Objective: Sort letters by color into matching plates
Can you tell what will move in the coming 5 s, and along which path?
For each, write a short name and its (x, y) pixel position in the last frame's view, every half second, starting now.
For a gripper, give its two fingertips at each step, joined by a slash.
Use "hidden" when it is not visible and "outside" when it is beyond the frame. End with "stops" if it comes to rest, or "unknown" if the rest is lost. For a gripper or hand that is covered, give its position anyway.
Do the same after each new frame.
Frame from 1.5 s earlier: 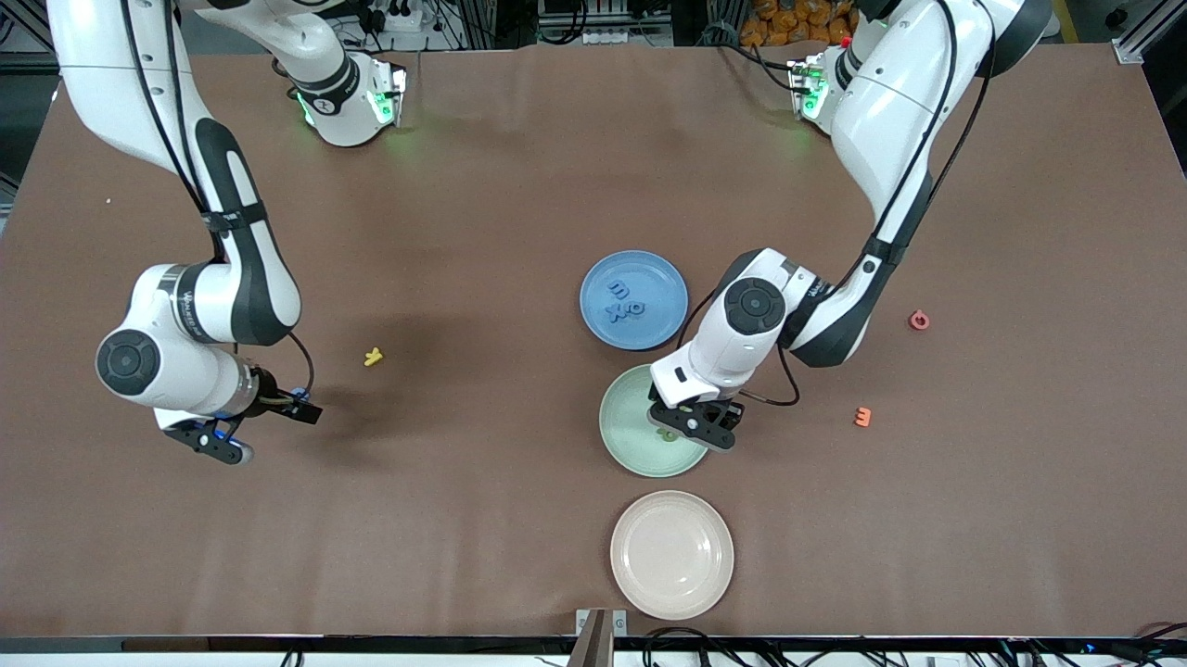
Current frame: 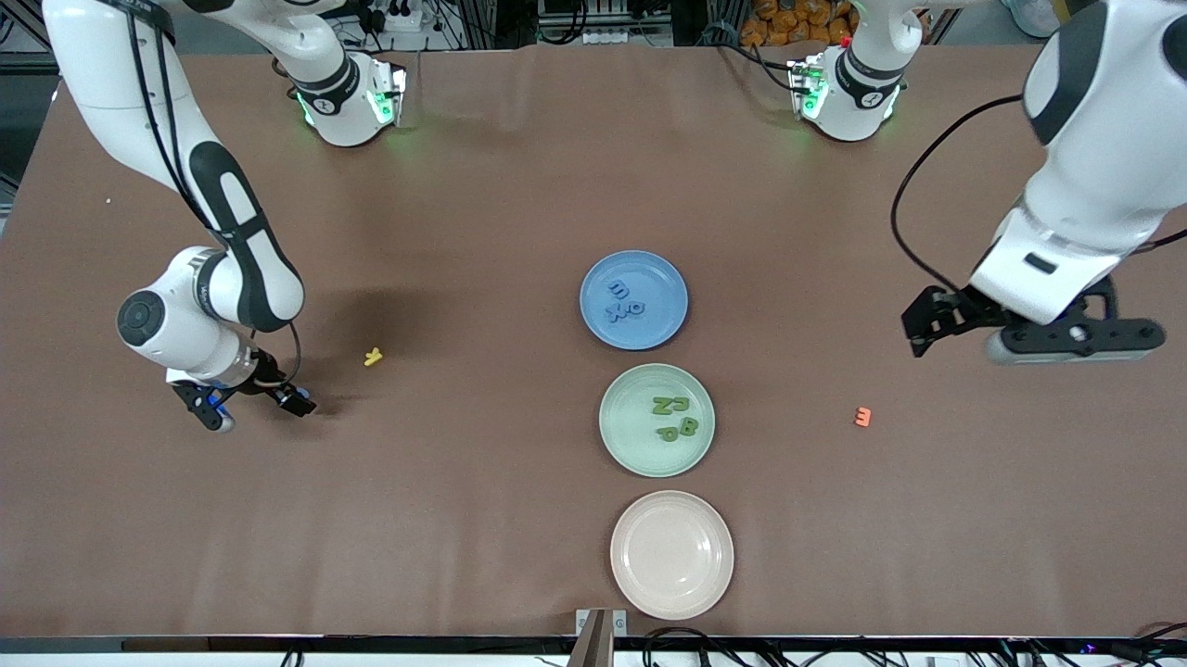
robot's left gripper: (917, 351)/(996, 349) (978, 319)/(1061, 311) (992, 290)/(1076, 281) (999, 278)/(1084, 270) (1007, 270)/(1094, 261) (996, 268)/(1080, 261) (986, 266)/(1067, 261) (984, 264)/(1065, 259) (1003, 257)/(1086, 250) stops
robot's right gripper: (281, 379)/(309, 407) (288, 384)/(310, 406) (293, 392)/(306, 403) (294, 393)/(306, 404) (292, 395)/(307, 404) (291, 398)/(307, 403) (303, 396)/(320, 400) (343, 407)/(363, 408) (475, 373)/(494, 367) (574, 336)/(590, 327) (609, 314)/(627, 303)

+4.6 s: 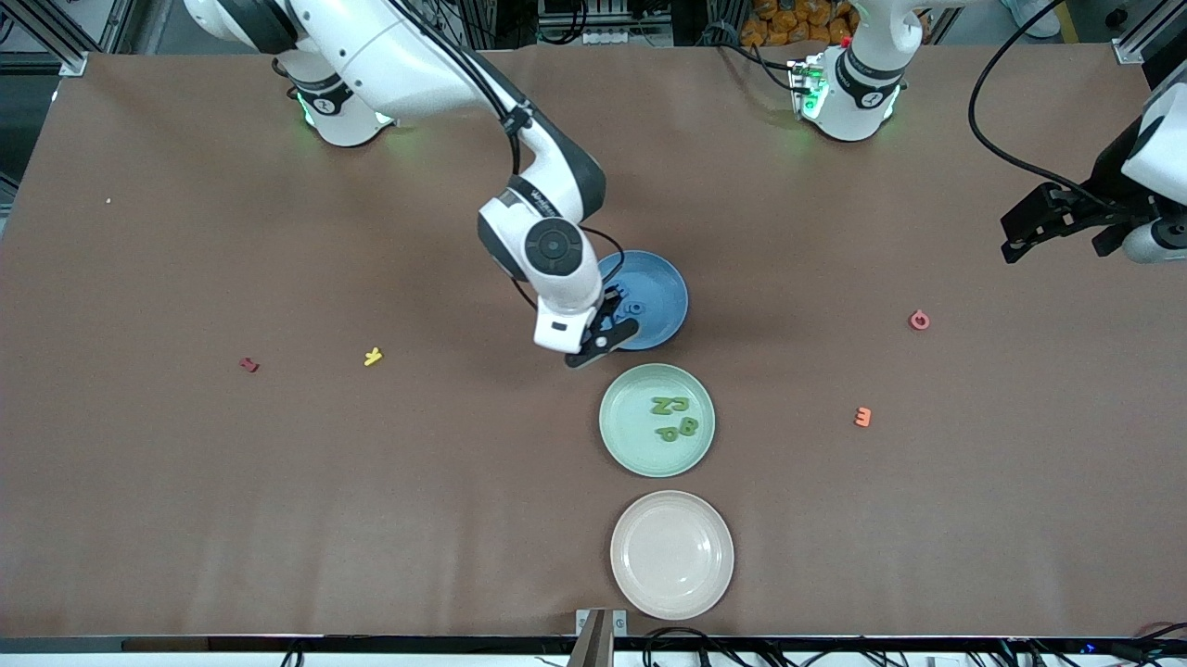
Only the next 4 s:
robot's right gripper: (582, 333)/(598, 323) (608, 314)/(630, 301) (579, 337)/(622, 312) (404, 416)/(456, 391) (203, 449)/(265, 428) (78, 380)/(151, 366) (21, 220)/(103, 223) (64, 248)/(137, 254) (58, 250)/(131, 256)

